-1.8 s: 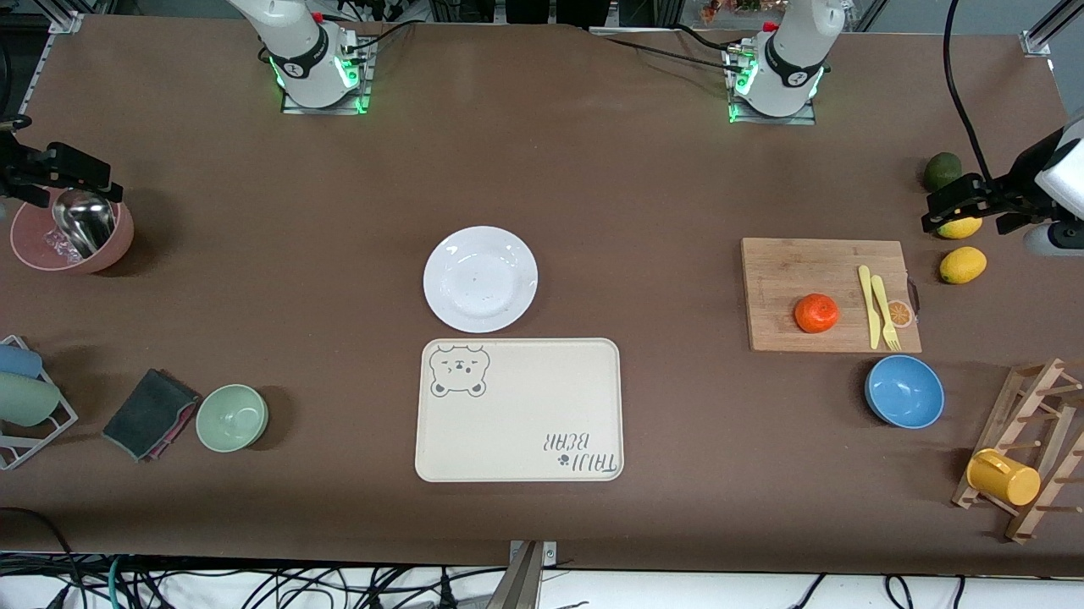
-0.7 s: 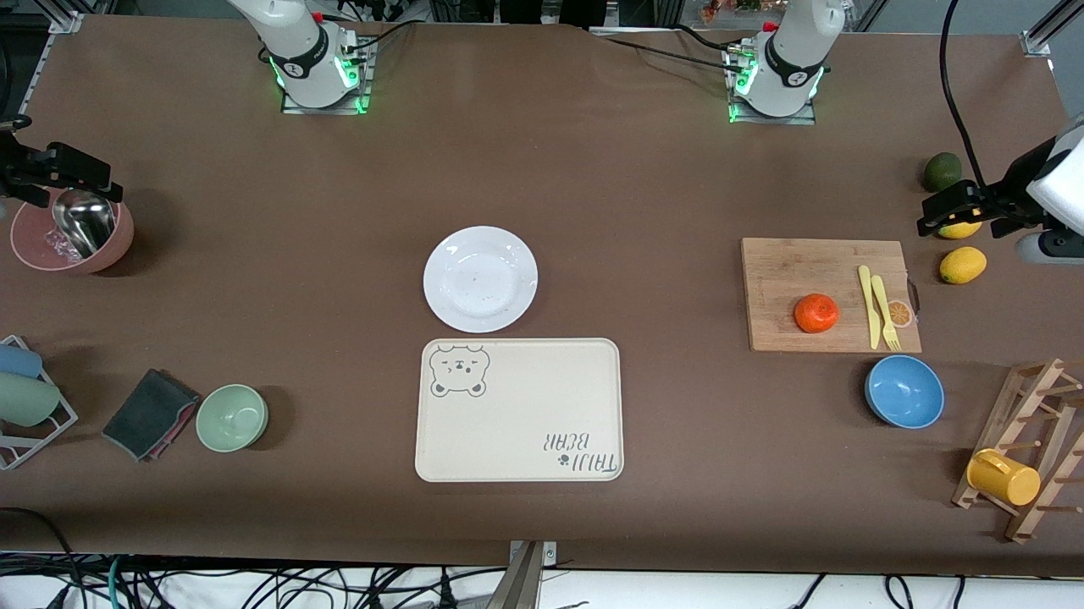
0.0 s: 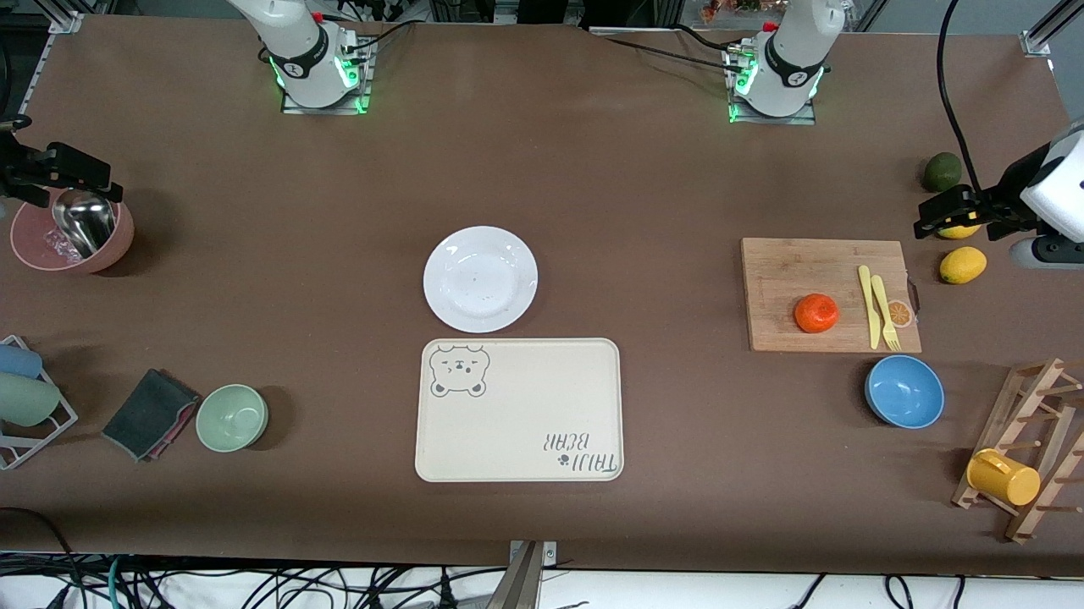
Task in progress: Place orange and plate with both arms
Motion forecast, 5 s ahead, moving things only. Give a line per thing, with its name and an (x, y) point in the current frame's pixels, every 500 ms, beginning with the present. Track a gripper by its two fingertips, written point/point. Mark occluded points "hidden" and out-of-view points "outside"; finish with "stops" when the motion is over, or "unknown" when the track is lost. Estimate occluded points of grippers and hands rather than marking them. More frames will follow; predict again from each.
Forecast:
robot's left gripper: (919, 231)/(986, 232) (918, 230)/(985, 232) (917, 230)/(984, 232) (917, 231)/(984, 232) (917, 231)/(984, 232) (902, 246)/(967, 248) (837, 305)/(890, 306) (822, 331)/(870, 331) (802, 317)/(847, 317) (794, 312)/(837, 311) (796, 312)/(829, 311)

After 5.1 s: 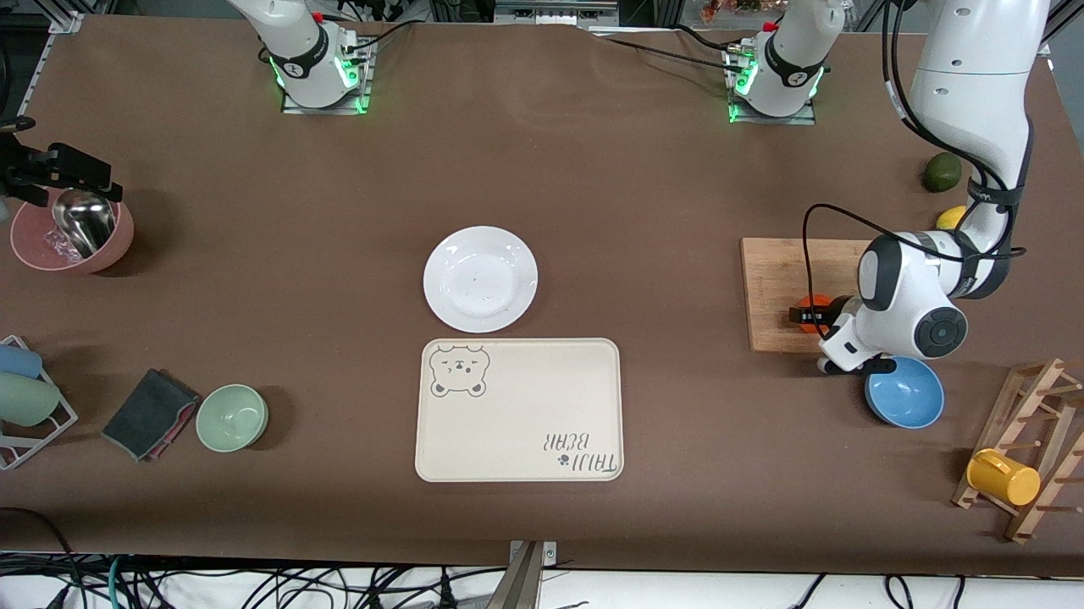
orange: (816, 313) (823, 321) hidden hidden hidden hidden (486, 272) stops
robot's left gripper: (796, 312)/(829, 311) (800, 318)/(835, 317) (687, 306)/(724, 300) (528, 272)/(564, 266) (464, 261)/(497, 257) (463, 272)/(505, 267) (536, 294)/(584, 285) (716, 324)/(767, 319) (817, 337)/(873, 331) (864, 323)/(922, 322) (891, 306)/(951, 305)
robot's right gripper: (49, 200)/(116, 195) (49, 198)/(116, 194) (49, 198)/(116, 193) (49, 198)/(116, 193) (51, 195)/(118, 190) (55, 195)/(121, 190) (97, 205)/(157, 198) (181, 229)/(228, 220) (287, 248)/(314, 236) (333, 258)/(352, 242) (385, 264)/(405, 248)

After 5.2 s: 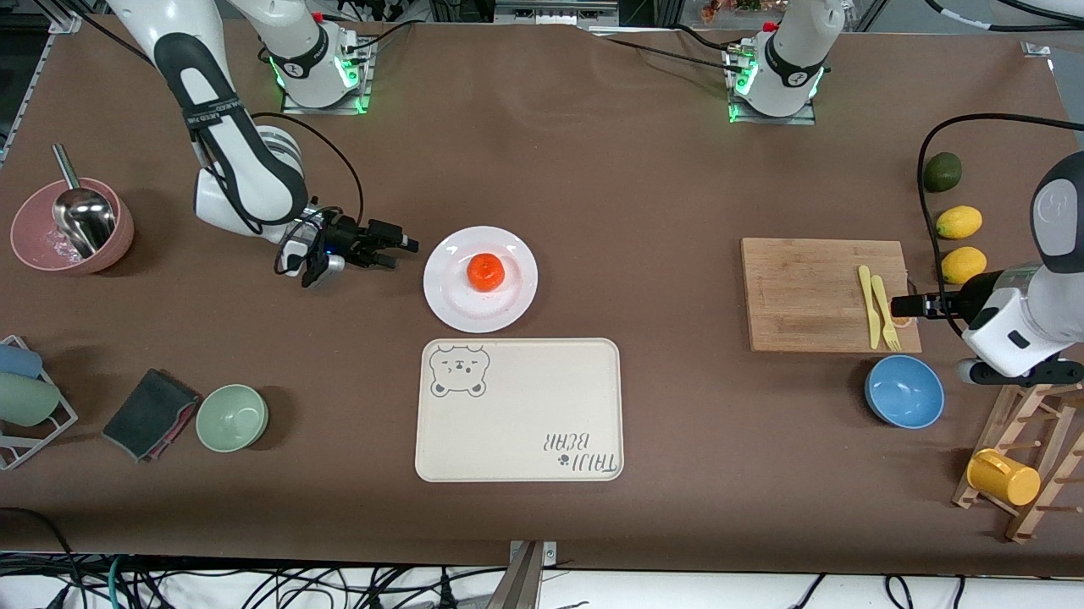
orange: (486, 272) (486, 272) (486, 272) (486, 272) (489, 272) (496, 263) (499, 267) (504, 289) (512, 328) (520, 370) (518, 370)
white plate: (481, 279) (481, 279) (481, 279) (481, 279) (484, 279) (486, 278) (487, 284) (489, 304) (495, 345) (503, 387) (503, 387)
robot's left gripper: (896, 307)/(957, 306) (937, 311)/(1000, 308) (926, 230)/(988, 231) (916, 214)/(978, 217) (921, 217)/(985, 223) (933, 220)/(1000, 239) (940, 241)/(1010, 261) stops
robot's right gripper: (397, 263)/(418, 248) (417, 266)/(436, 251) (425, 268)/(443, 255) (437, 269)/(453, 259) (445, 272)/(453, 266) (450, 272)/(451, 271) (450, 273)/(451, 272) (452, 292)/(453, 292) (460, 334)/(461, 333) (466, 371)/(467, 372) (465, 372)/(467, 372)

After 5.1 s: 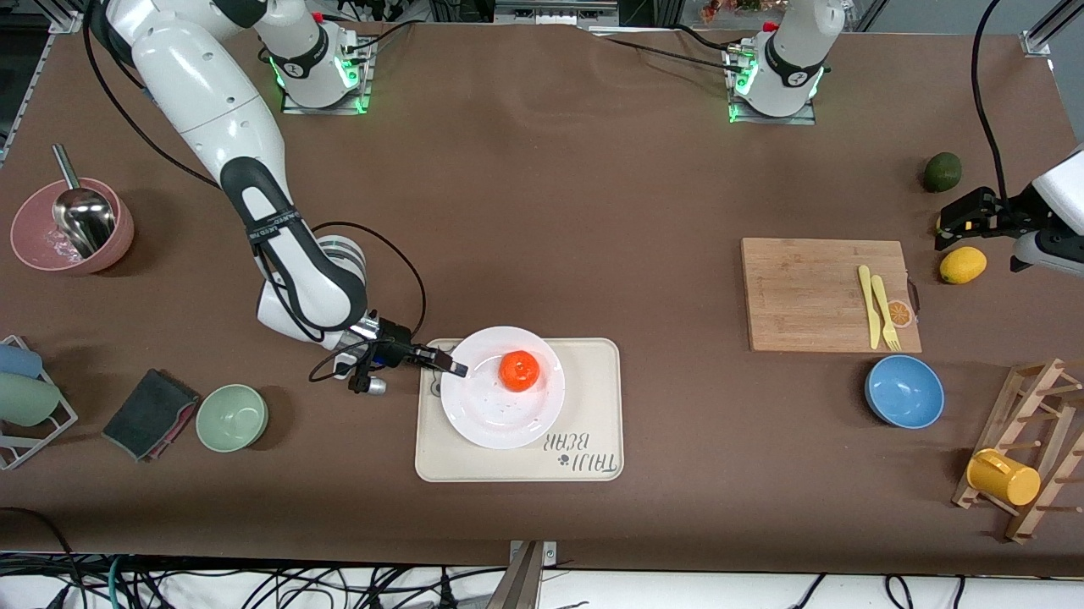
robot's right gripper: (465, 372)/(466, 372) (464, 372)/(466, 372) (453, 375)/(468, 375) (423, 384)/(447, 376) (332, 352)/(360, 334) (226, 303)/(271, 290) (166, 258)/(222, 251) (124, 219)/(186, 213) (105, 220)/(171, 215) (94, 221)/(162, 216) (86, 220)/(155, 216)

